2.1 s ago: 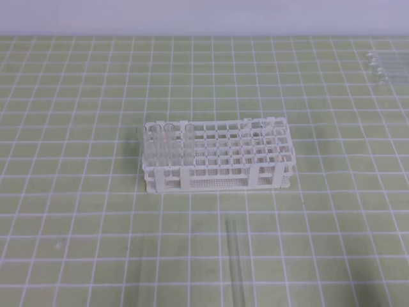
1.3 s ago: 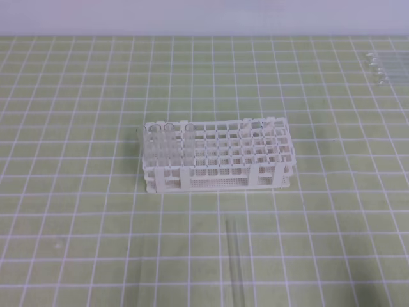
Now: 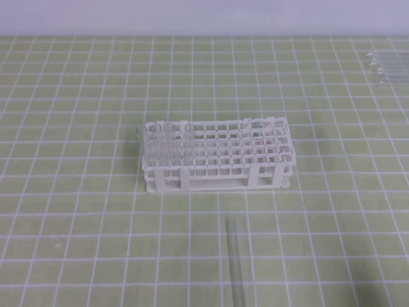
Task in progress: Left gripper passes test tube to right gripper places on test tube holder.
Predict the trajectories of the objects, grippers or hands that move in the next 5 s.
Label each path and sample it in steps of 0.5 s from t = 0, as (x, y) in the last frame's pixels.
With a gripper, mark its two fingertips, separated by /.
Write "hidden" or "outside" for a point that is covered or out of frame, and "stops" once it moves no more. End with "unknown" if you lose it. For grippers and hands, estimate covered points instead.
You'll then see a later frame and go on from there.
clear glass test tube: (235, 267) (235, 267) (235, 267) (235, 267) (235, 267) (235, 267) (235, 267) (235, 267) (235, 266) (236, 265) (241, 231)
left gripper: outside outside (82, 247)/(99, 234) (196, 260)/(218, 256) (240, 272)/(268, 261) (234, 278)/(264, 272) (228, 283)/(259, 284) (222, 292)/(256, 296) (220, 301)/(253, 304) (228, 298)/(247, 301) (228, 265)/(240, 266)

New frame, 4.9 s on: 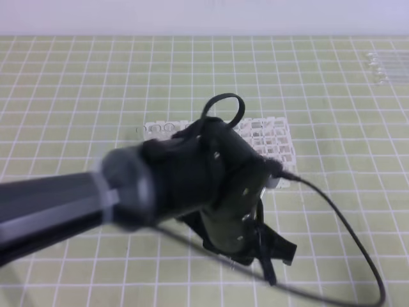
clear glass test tube: (243, 227) (234, 245) (241, 259) (260, 268) (279, 278) (298, 285) (317, 289) (330, 289) (336, 281) (354, 264) (357, 263)
left gripper: (231, 261)/(247, 265) (215, 280)/(211, 269) (220, 292)/(209, 276) (240, 298)/(230, 284) (260, 304)/(251, 293) (281, 306)/(272, 299) (301, 306)/(292, 304) (317, 306)/(308, 304) (326, 306)/(317, 295) (346, 299)/(335, 279) (351, 298)/(339, 278)
right gripper: outside outside outside outside outside outside outside (386, 257)/(398, 220) (349, 256)/(371, 218) (343, 256)/(366, 219) (348, 249)/(362, 224)

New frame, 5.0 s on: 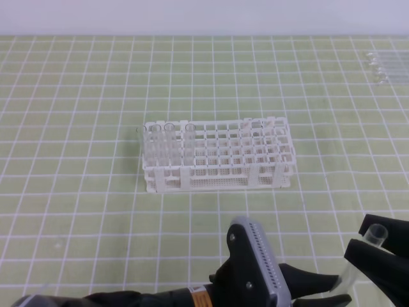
clear glass test tube: (357, 263) (360, 255) (360, 263) (362, 261) (362, 260) (361, 261) (364, 258) (366, 254) stops
left gripper: (351, 298)/(339, 278) (357, 294)/(343, 274) (357, 304)/(344, 285) (359, 303)/(345, 284) (361, 301)/(347, 282) (350, 297)/(334, 274) (277, 296)/(265, 276) (204, 294)/(197, 278) (197, 252)/(190, 241) (138, 218)/(132, 208) (81, 267)/(75, 256)
right gripper: (348, 249)/(362, 224) (348, 248)/(360, 228) (351, 242)/(363, 223) (354, 238)/(365, 220) (353, 238)/(365, 220) (352, 241)/(363, 222) (356, 234)/(368, 216) (360, 228)/(373, 211) (361, 226)/(375, 209) stops

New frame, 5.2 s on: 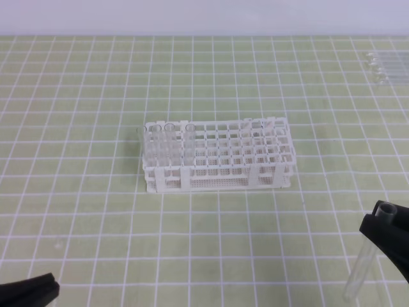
clear glass test tube: (369, 251) (372, 244) hidden hidden (334, 72) (245, 95) (229, 93) (222, 95) (216, 96) (207, 111) (203, 126)
right gripper: (363, 223)/(376, 208) (369, 214)/(383, 199) outside outside (316, 38)/(337, 28) (229, 61)/(245, 54) (217, 61)/(233, 54) (210, 61)/(226, 55) (203, 62)/(219, 56) (194, 80)/(209, 73) (190, 98)/(205, 91)

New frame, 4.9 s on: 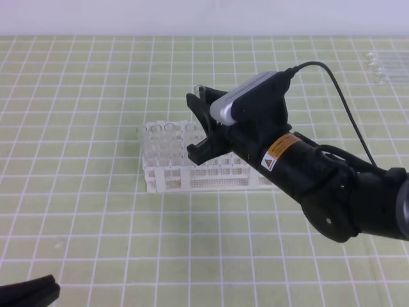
clear glass test tube: (203, 125) (201, 127) (200, 129) (200, 129) (201, 129) (200, 134) (200, 137) (200, 141) (202, 145) (203, 150) (203, 150)
right gripper: (190, 98)/(205, 91) (187, 98)/(203, 91) (187, 101)/(201, 94) (187, 100)/(201, 93) (188, 100)/(203, 93) (187, 108)/(202, 100) (187, 111)/(202, 103) (213, 97)/(227, 88) (277, 55)/(291, 44) (341, 13)/(355, 0) outside

